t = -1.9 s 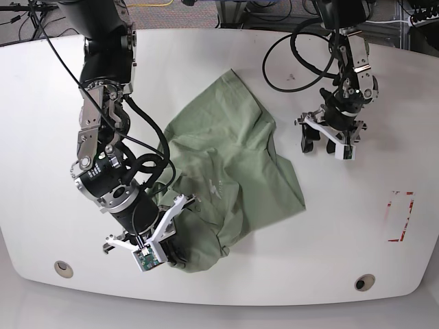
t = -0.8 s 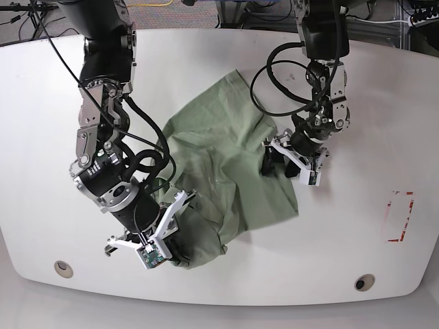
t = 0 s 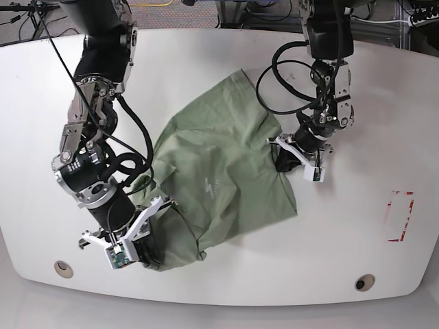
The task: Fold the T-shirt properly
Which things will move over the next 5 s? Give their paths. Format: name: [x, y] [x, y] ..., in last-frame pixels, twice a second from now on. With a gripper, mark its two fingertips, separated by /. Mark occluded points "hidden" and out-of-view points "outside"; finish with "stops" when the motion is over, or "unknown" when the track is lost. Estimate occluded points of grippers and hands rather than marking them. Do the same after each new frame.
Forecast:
green T-shirt: [218, 175] [226, 169] [237, 203] [246, 219] [251, 209] [255, 200] [252, 172] [232, 145] [233, 138] stops
robot's left gripper: [285, 172]/[284, 172] [332, 157]/[331, 157] [375, 163]/[374, 163] [414, 190]/[413, 190] outside [422, 213]/[421, 213] [393, 161]/[392, 161] [382, 121]/[381, 121] [389, 106]/[377, 103] [399, 117]/[371, 110] [370, 172]/[343, 161]
robot's right gripper: [158, 264]/[156, 264] [133, 267]/[131, 267] [126, 283]/[124, 284] [121, 322]/[119, 322] outside [128, 284]/[127, 284] [125, 212]/[124, 213] [131, 157]/[129, 158] [134, 133]/[133, 133] [141, 126]/[139, 127] [146, 134]/[145, 134]

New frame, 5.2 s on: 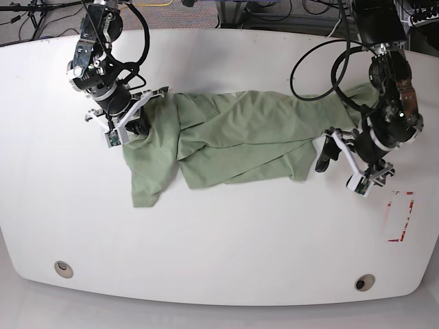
green T-shirt: [235, 136] [235, 137] [235, 137] [236, 137] [239, 141] [241, 147] [258, 178] [274, 209] [281, 242] [288, 269] [304, 212]
robot's left gripper: [348, 188]/[321, 175] [345, 181]/[320, 171] [322, 169]/[298, 161] [303, 175]/[280, 170] [291, 173]/[285, 172] [310, 177]/[309, 177] [369, 190]/[367, 190] [389, 216]/[387, 216] [422, 282]/[421, 282] [408, 254]/[406, 254] [369, 174]/[368, 174]
robot's right gripper: [144, 135]/[143, 136] [144, 141]/[143, 141] [144, 141]/[143, 141] [144, 142]/[142, 142] [144, 141]/[143, 142] [141, 147]/[140, 147] [135, 174]/[133, 174] [121, 238]/[120, 239] [120, 314]/[119, 315] [114, 283]/[114, 283] [138, 179]/[138, 179]

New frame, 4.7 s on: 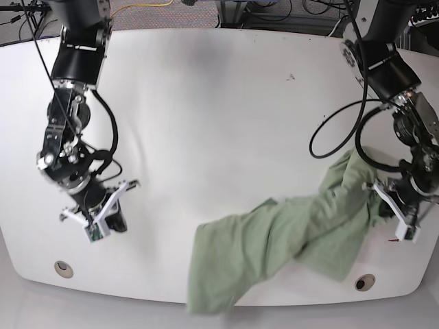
green T-shirt: [292, 234] [312, 198] [313, 192] [317, 181] [320, 165] [320, 161] [321, 160] [322, 160] [322, 160] [318, 163] [306, 168]
robot's left gripper: [382, 217]/[381, 217] [365, 159]/[364, 159] [362, 144]/[361, 143] [363, 128]/[362, 128] [339, 98]/[338, 98] [342, 92]/[341, 91] [343, 92]/[342, 92] [344, 92]/[343, 92] [344, 92]/[343, 92] [348, 95]/[347, 95] [357, 118]/[356, 117]
robot's right gripper: [124, 231]/[123, 231] [139, 164]/[138, 164] [142, 155]/[142, 155] [186, 168]/[174, 175] [225, 165]/[198, 183] [237, 179]/[211, 197] [255, 199]/[229, 213] [273, 187]/[249, 201] [265, 189]/[250, 197] [255, 193]/[255, 194] [204, 197]/[204, 197]

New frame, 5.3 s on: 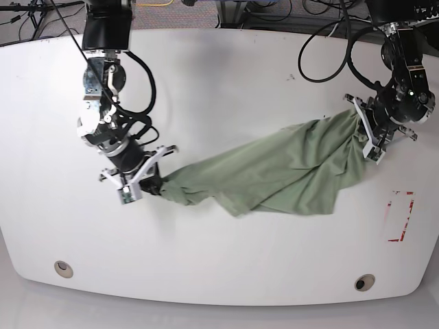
green T-shirt: [286, 167] [252, 160] [240, 146] [240, 140] [241, 143] [259, 202] [268, 269] [290, 253] [307, 200] [319, 189] [323, 184]
robot's left gripper: [361, 137]/[360, 137] [357, 170]/[355, 170] [357, 154]/[356, 154] [365, 155]/[364, 154] [365, 162]/[364, 162] [381, 237]/[380, 237] [418, 305]/[416, 304] [415, 295]/[413, 295] [394, 234]/[393, 234] [374, 161]/[373, 161] [367, 124]/[366, 124]
robot's right gripper: [162, 197]/[161, 197] [114, 183]/[114, 183] [99, 152]/[98, 152] [94, 139]/[93, 139] [92, 148]/[92, 148] [70, 212]/[69, 212] [52, 280]/[52, 280] [47, 280]/[46, 280] [63, 218]/[63, 219] [96, 158]/[96, 158] [116, 160]/[116, 160]

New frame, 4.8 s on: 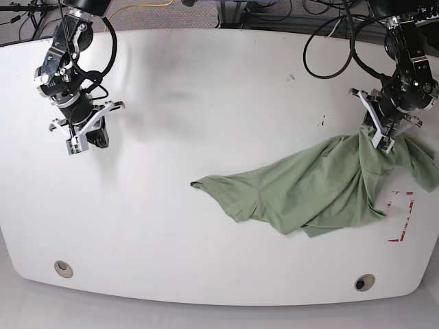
green T-shirt: [322, 186] [323, 180] [323, 180] [323, 180] [323, 179] [323, 178] [318, 174] [267, 165] [265, 187] [247, 243] [246, 271]
robot's left gripper: [367, 129]/[366, 128] [366, 123]/[365, 123] [366, 123]/[365, 122] [366, 122]/[365, 122] [366, 122]/[365, 121] [366, 122]/[365, 121] [365, 123]/[364, 123] [360, 155]/[359, 155] [355, 227]/[354, 226] [370, 287]/[369, 286] [380, 310]/[379, 310]
robot's right gripper: [105, 150]/[105, 150] [158, 171]/[139, 179] [196, 185]/[169, 200] [218, 181]/[193, 195] [230, 187]/[206, 197] [222, 186]/[221, 186] [212, 173]/[212, 174] [143, 176]/[142, 177] [103, 215]/[102, 215] [65, 271]/[64, 271] [38, 296]/[37, 296]

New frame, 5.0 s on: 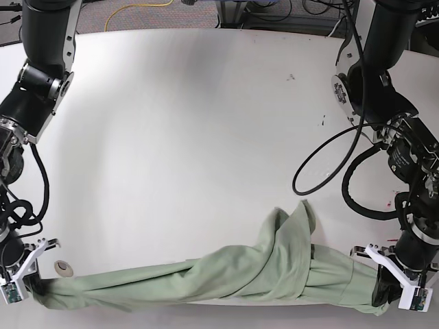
green T-shirt: [246, 271] [240, 213] [235, 172] [231, 139] [233, 137] [235, 135] stops
robot's left gripper: [380, 310]/[379, 310] [367, 261]/[366, 260] [352, 178]/[351, 177] [356, 135]/[355, 135] [357, 131]/[356, 130] [357, 131]/[356, 130] [359, 130]/[350, 125] [372, 138]/[350, 127] [352, 177]/[330, 168] [331, 191]/[312, 191] [300, 186]/[282, 185]
robot's right gripper: [38, 296]/[37, 296] [54, 241]/[53, 241] [79, 162]/[78, 163] [96, 124]/[95, 124] [100, 121]/[99, 121] [101, 121]/[100, 121] [101, 121]/[100, 121] [101, 121]/[100, 122] [102, 122]/[101, 122] [101, 126]/[100, 126] [101, 127]/[100, 127]

